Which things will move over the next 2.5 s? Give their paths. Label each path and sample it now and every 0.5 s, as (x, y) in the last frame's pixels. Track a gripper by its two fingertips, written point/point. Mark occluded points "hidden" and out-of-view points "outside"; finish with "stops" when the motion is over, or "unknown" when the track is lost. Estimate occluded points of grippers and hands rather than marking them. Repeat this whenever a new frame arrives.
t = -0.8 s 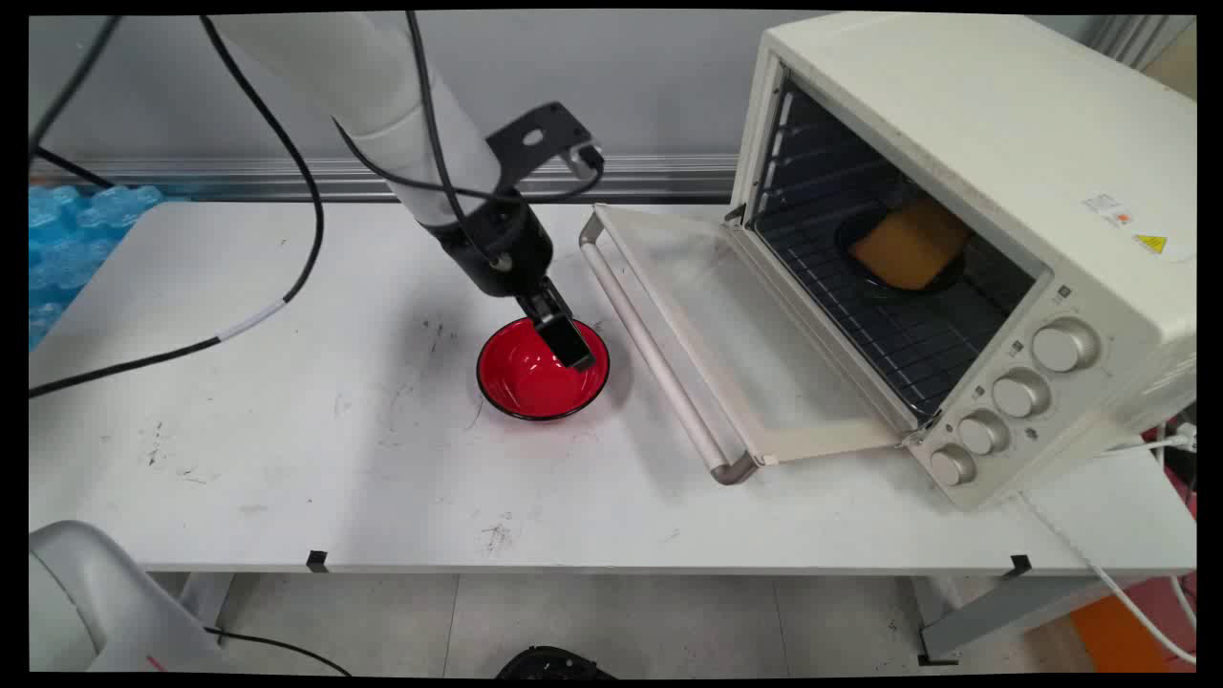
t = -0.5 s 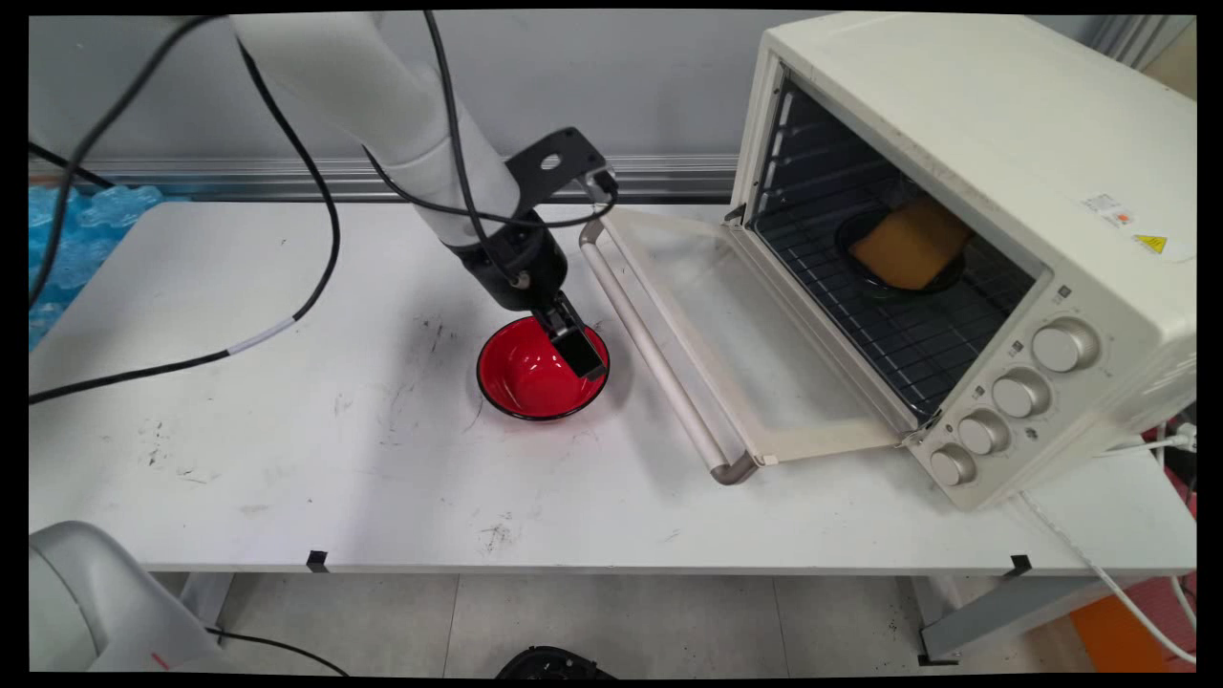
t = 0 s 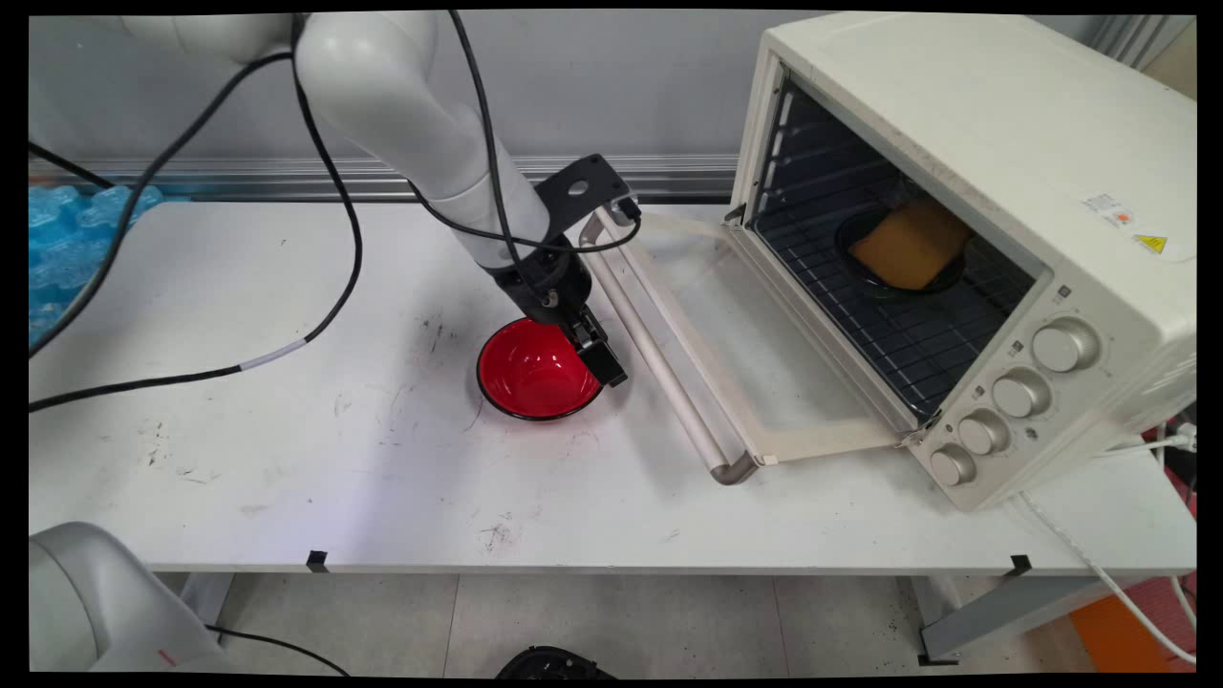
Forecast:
toaster oven door: (734, 340) (734, 340) (735, 339) (748, 332) (760, 326) (768, 321)
black robot gripper: (615, 382)/(606, 367) (620, 369)/(611, 354) (627, 356)/(617, 340) (640, 342)/(629, 327) (653, 328)/(641, 313) (661, 319)/(650, 304)

